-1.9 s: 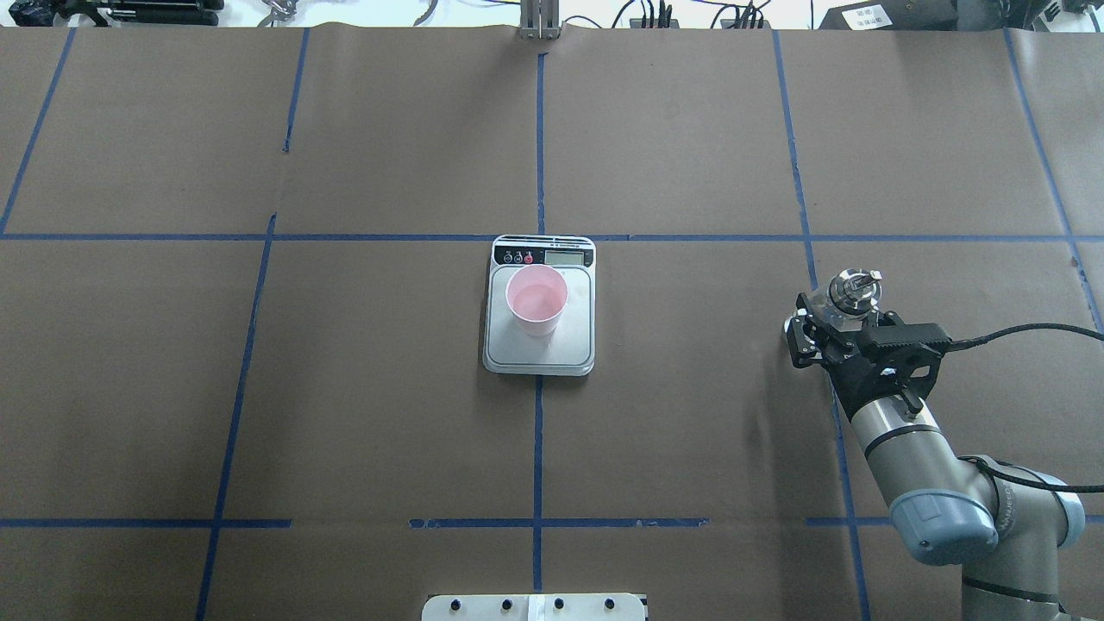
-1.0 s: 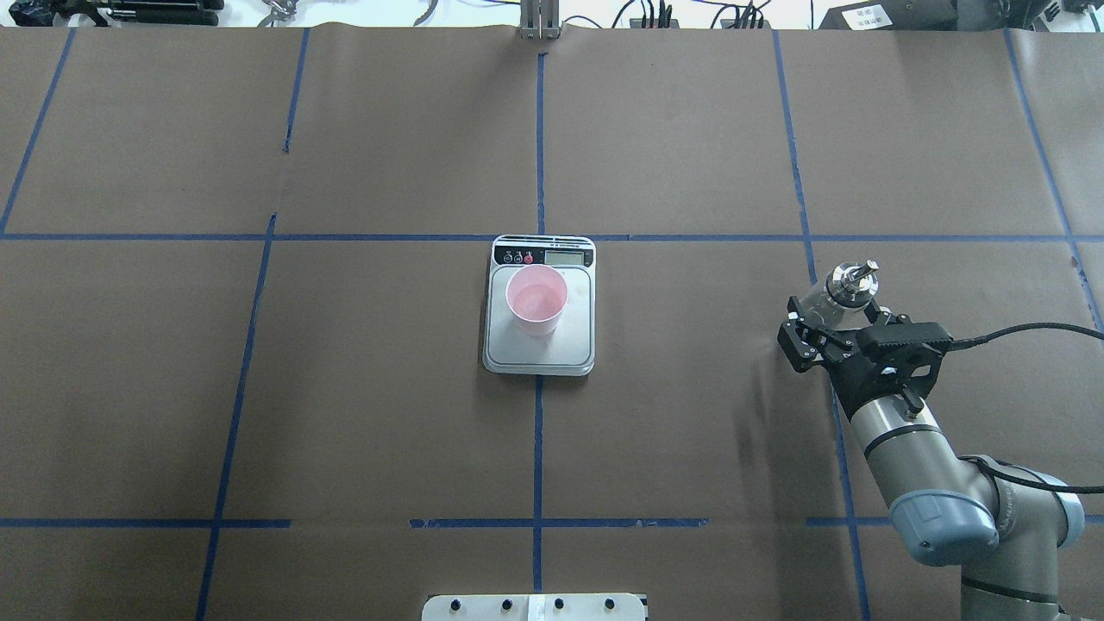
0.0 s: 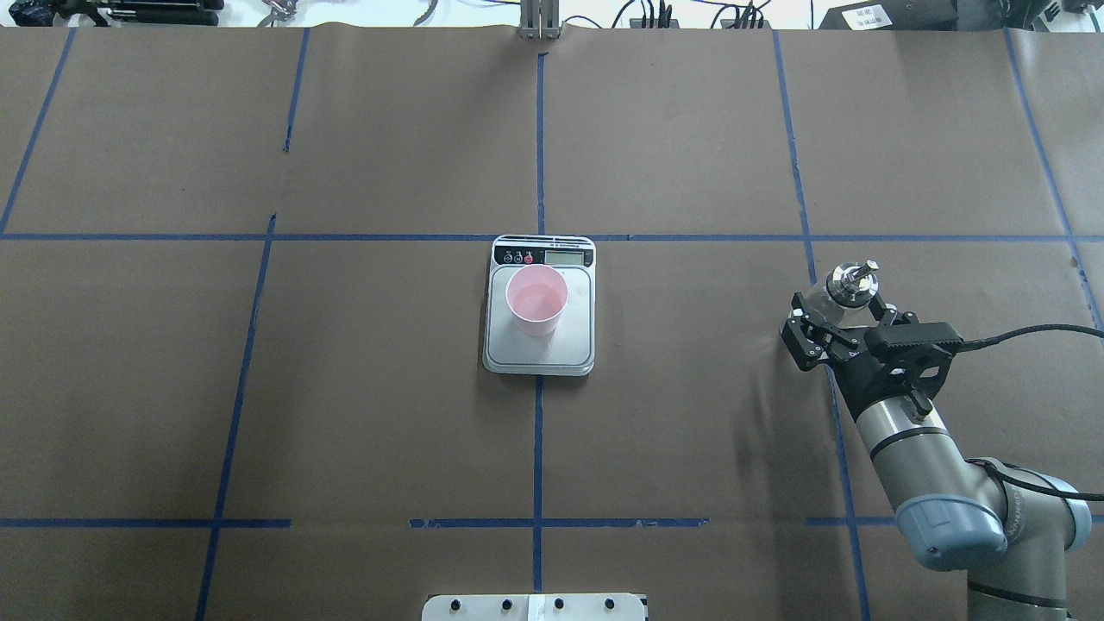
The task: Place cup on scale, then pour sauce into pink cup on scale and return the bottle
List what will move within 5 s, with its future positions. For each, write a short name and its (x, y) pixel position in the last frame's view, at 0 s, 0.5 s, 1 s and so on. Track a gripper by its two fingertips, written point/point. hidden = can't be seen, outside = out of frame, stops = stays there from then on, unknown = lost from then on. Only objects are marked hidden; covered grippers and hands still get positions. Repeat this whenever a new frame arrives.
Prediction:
black two-finger gripper: (797, 300)/(873, 298) (805, 315)/(881, 308) (813, 329)/(889, 319) (847, 342)/(923, 333) (889, 353)/(962, 343) (921, 352)/(992, 338) (974, 328)/(1043, 311) (1011, 300)/(1082, 283) outside outside outside

